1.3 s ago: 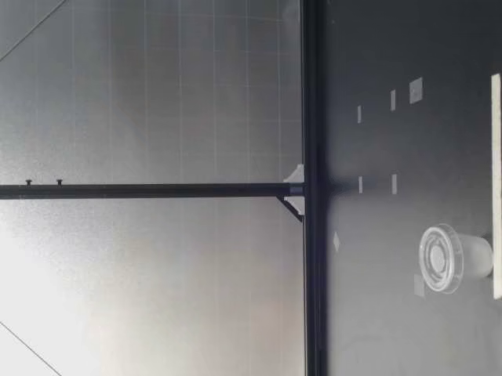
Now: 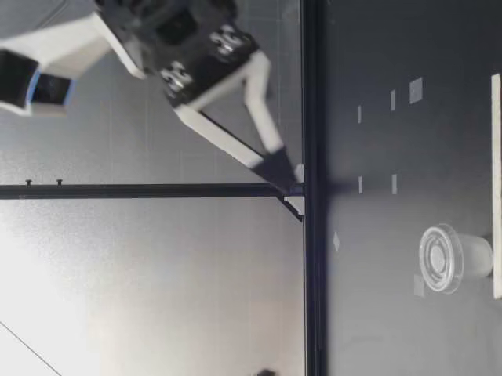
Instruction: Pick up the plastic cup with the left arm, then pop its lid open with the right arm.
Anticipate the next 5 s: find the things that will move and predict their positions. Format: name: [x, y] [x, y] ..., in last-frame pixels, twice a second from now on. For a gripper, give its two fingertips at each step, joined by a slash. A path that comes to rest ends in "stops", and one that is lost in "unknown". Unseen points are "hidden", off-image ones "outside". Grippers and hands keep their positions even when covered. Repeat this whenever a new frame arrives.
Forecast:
translucent plastic cup: [460, 258] [460, 258] [460, 258] [458, 254] [455, 249] [454, 251] [429, 256] [306, 276] [184, 295] [171, 274] [178, 265]
clear plastic lid: [441, 258] [441, 258] [441, 258] [439, 254] [436, 248] [442, 243] [421, 243] [291, 266] [162, 289] [149, 268] [155, 262]
left gripper: [268, 371]/[287, 374] [359, 335]/[382, 347] [425, 308]/[458, 317] [435, 287]/[468, 294] [430, 270]/[464, 273] [438, 261]/[471, 262] [421, 257]/[451, 256] [309, 271]/[323, 268] [197, 285]/[194, 281] [184, 263]/[181, 257] [189, 254]/[191, 248]
right gripper: [293, 190]/[287, 192] [379, 229]/[366, 225] [413, 239]/[398, 234] [426, 242]/[412, 236] [435, 243]/[421, 237] [447, 228]/[432, 224] [431, 211]/[422, 208] [302, 183]/[330, 181] [173, 156]/[238, 154] [136, 194]/[213, 204] [96, 216]/[177, 230]

